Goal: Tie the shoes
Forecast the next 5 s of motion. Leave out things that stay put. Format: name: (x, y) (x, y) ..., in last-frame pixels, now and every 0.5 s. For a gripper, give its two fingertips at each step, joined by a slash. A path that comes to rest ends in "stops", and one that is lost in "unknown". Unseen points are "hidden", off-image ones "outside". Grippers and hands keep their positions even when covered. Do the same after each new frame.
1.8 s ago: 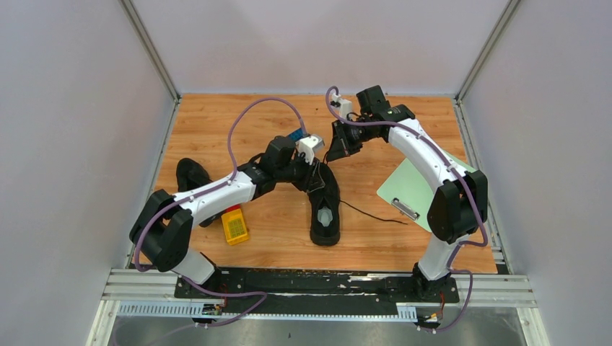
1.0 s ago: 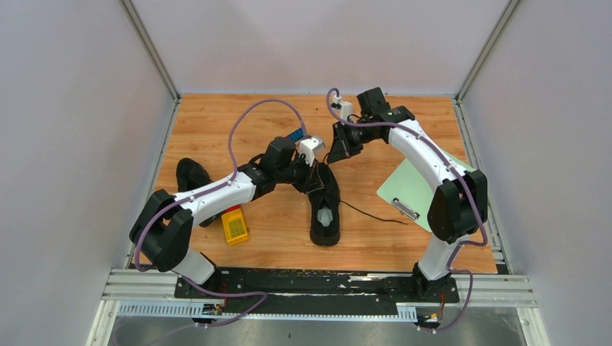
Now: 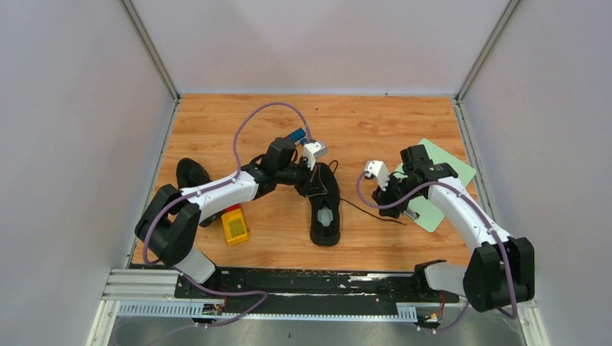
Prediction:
black shoelace: (352, 202) (352, 202) (352, 202) (350, 192) (343, 174) (337, 176) (337, 182) (338, 173) (337, 173) (338, 183) (340, 191)
robot's right gripper: (380, 214)/(384, 204) (394, 219)/(396, 211) (401, 227)/(402, 219) (403, 223)/(403, 223) (369, 135)/(369, 134) (333, 160)/(333, 159) (337, 191)/(337, 190) (349, 150)/(350, 149) (331, 155)/(331, 154) (345, 205)/(345, 204) (355, 218)/(355, 217)

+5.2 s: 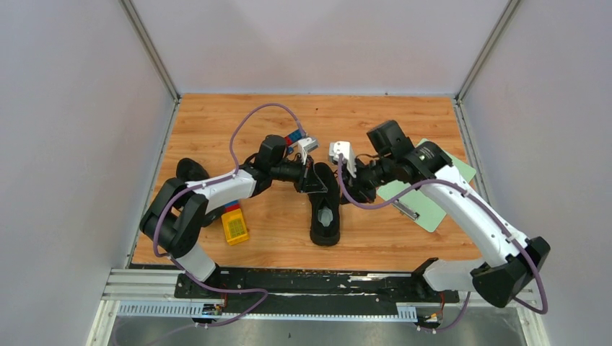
robot's right gripper: (340, 203)/(340, 202) (319, 211)/(319, 210) (344, 242)/(344, 241) (356, 244)/(356, 240) (350, 215)/(352, 206) (334, 198)/(336, 189) (330, 183)/(332, 178) (332, 175)/(334, 171) (333, 166)/(333, 166) stops

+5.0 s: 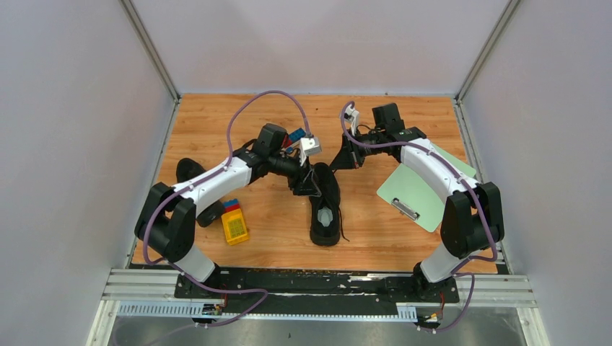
robot's right gripper: (330, 167)/(330, 167) (330, 167)/(330, 167) (330, 167)/(330, 167) (330, 167)/(330, 167) (330, 167)/(330, 167) (330, 167)/(330, 167) (336, 174)/(338, 169) (341, 198)/(343, 191) (333, 194)/(333, 193) (329, 197)/(329, 197) (346, 193)/(348, 187)

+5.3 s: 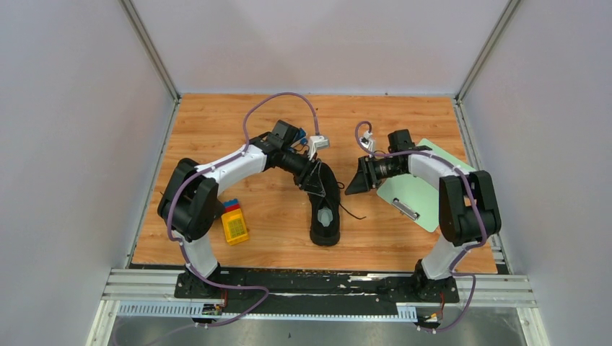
robot's right gripper: (345, 192)/(349, 190) (340, 183)/(341, 183) (339, 166)/(339, 166) (335, 166)/(335, 166) (334, 166)/(334, 166) (335, 165)/(335, 165) (340, 185)/(341, 183) (337, 193)/(339, 187) (331, 192)/(331, 191) (330, 198)/(330, 198) (330, 204)/(330, 203)

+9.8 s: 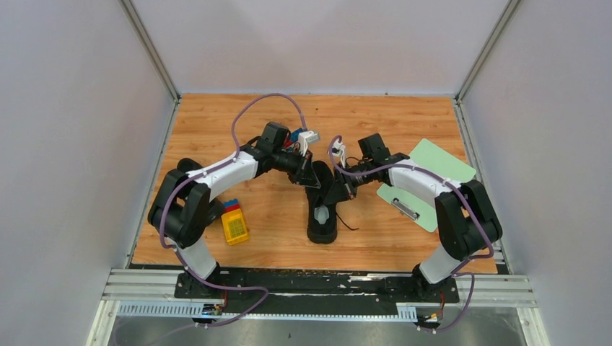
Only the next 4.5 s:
robot's right gripper: (324, 203)/(324, 202) (321, 205)/(321, 204) (339, 188)/(345, 185) (339, 191)/(339, 191) (339, 178)/(342, 178) (337, 187)/(339, 189) (336, 186)/(337, 190) (339, 180)/(339, 180) (339, 173)/(339, 173) (337, 172)/(337, 172)

